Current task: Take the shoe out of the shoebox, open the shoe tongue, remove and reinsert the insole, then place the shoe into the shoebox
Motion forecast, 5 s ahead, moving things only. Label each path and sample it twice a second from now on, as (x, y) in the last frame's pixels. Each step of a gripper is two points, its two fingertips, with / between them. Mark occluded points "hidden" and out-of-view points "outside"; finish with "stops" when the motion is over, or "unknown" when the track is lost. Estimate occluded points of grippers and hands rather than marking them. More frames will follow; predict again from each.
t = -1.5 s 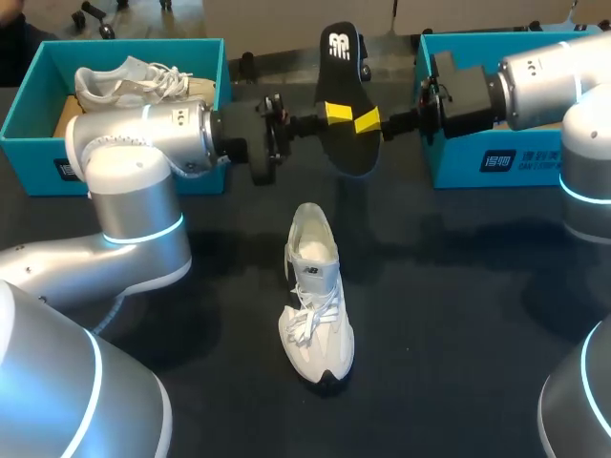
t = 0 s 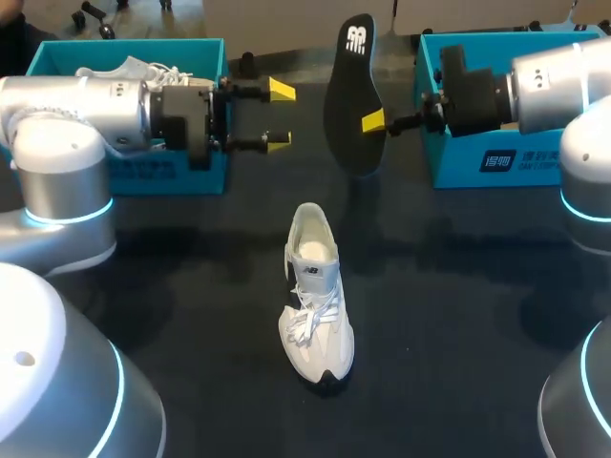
black insole with white logo: (354, 98) (351, 93) (347, 88) (343, 85) (337, 92) (331, 99) (330, 114) (329, 128) (325, 138) (318, 140) (305, 147)
robot's left gripper: (294, 96)/(290, 136) (281, 113)/(272, 165) (278, 117)/(268, 170) (271, 141)/(258, 194) (249, 166)/(229, 215) (241, 188)/(224, 235) (241, 199)/(232, 243) (244, 207)/(238, 249) (245, 215)/(237, 257) (240, 220)/(234, 257) (244, 218)/(239, 255)
robot's right gripper: (363, 127)/(364, 128) (359, 119)/(360, 120) (354, 120)/(355, 120) (353, 124)/(353, 124) (350, 135)/(350, 135) (344, 147)/(344, 147) (345, 160)/(345, 159) (340, 181)/(340, 180) (340, 180)/(340, 180) (329, 184)/(329, 183) (316, 189)/(316, 188)

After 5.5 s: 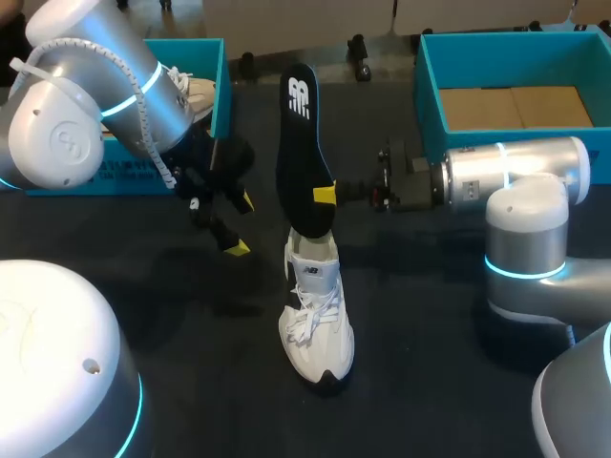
black insole with white logo: (305, 154) (303, 167) (304, 183) (305, 191) (305, 198) (307, 203) (311, 202) (311, 208) (311, 213) (310, 215) (310, 222)
robot's right gripper: (314, 196)/(314, 195) (310, 209)/(311, 208) (311, 223)/(312, 222) (314, 236)/(315, 235) (312, 249)/(312, 249) (311, 244)/(313, 241) (310, 234)/(310, 233) (313, 240)/(313, 239) (312, 246)/(312, 244) (312, 233)/(312, 231) (314, 247)/(314, 246)

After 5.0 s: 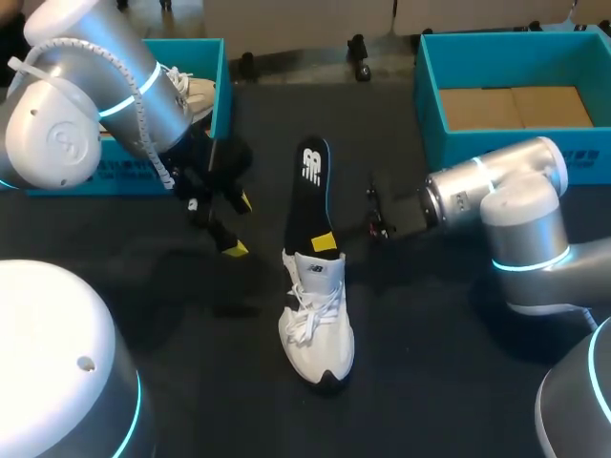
black insole with white logo: (310, 222) (309, 228) (311, 228) (312, 236) (312, 243) (313, 252) (314, 262) (314, 265) (313, 269) (312, 278) (312, 283)
robot's right gripper: (314, 247)/(314, 246) (311, 254)/(312, 252) (307, 239)/(307, 237) (308, 253)/(308, 252) (304, 257)/(305, 256) (304, 248)/(304, 247) (304, 269)/(304, 268) (303, 261)/(305, 259) (307, 248)/(308, 247) (306, 265)/(306, 264) (306, 259)/(308, 257)

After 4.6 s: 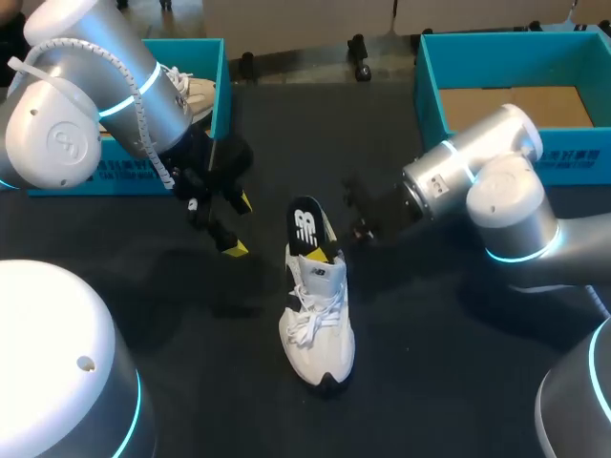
black insole with white logo: (312, 280) (312, 284) (312, 289) (313, 293) (316, 295) stops
robot's left gripper: (245, 214)/(243, 252) (245, 214)/(243, 252) (245, 214)/(243, 252) (245, 214)/(243, 252) (245, 214)/(243, 252) (245, 214)/(243, 252) (245, 214)/(243, 252) (245, 214)/(243, 252) (245, 214)/(243, 252) (246, 214)/(243, 251) (235, 202)/(231, 239)
robot's right gripper: (306, 266)/(306, 266) (307, 254)/(308, 252) (311, 252)/(311, 252) (308, 269)/(308, 269) (303, 256)/(306, 255) (306, 254)/(307, 254) (300, 258)/(303, 258) (297, 242)/(306, 240) (296, 220)/(306, 214) (310, 209)/(315, 206) (330, 227)/(330, 227)

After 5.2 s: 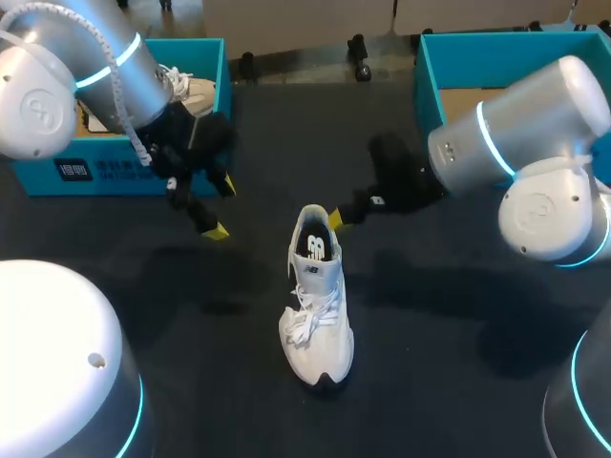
robot's left gripper: (228, 197)/(223, 235) (208, 181)/(199, 218) (193, 175)/(183, 213) (184, 157)/(175, 195) stops
robot's right gripper: (331, 225)/(331, 225) (331, 224)/(331, 224) (331, 231)/(331, 231) (321, 232)/(321, 232) (318, 236)/(318, 236) (320, 250)/(320, 250) (320, 259)/(320, 259) (320, 261)/(320, 261) (316, 264)/(316, 264) (322, 254)/(322, 254) (325, 258)/(325, 258)

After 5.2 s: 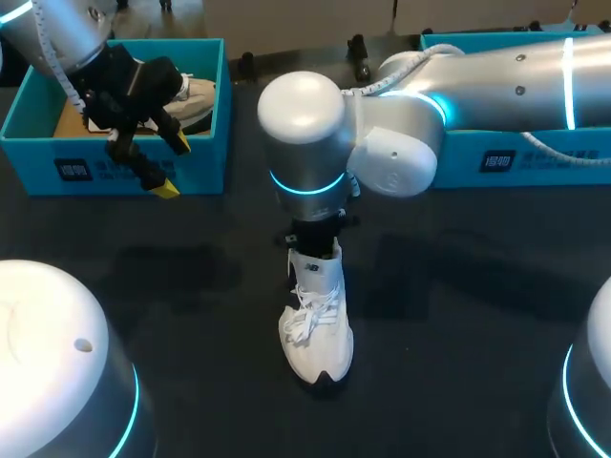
robot's right gripper: (319, 259)/(319, 259) (313, 258)/(313, 258) (308, 255)/(308, 255) (311, 264)/(311, 264) (312, 269)/(312, 269) (316, 262)/(316, 262) (312, 270)/(320, 270) (293, 272)/(337, 270) (287, 269)/(338, 267) (290, 257)/(344, 254) (278, 255)/(335, 254)

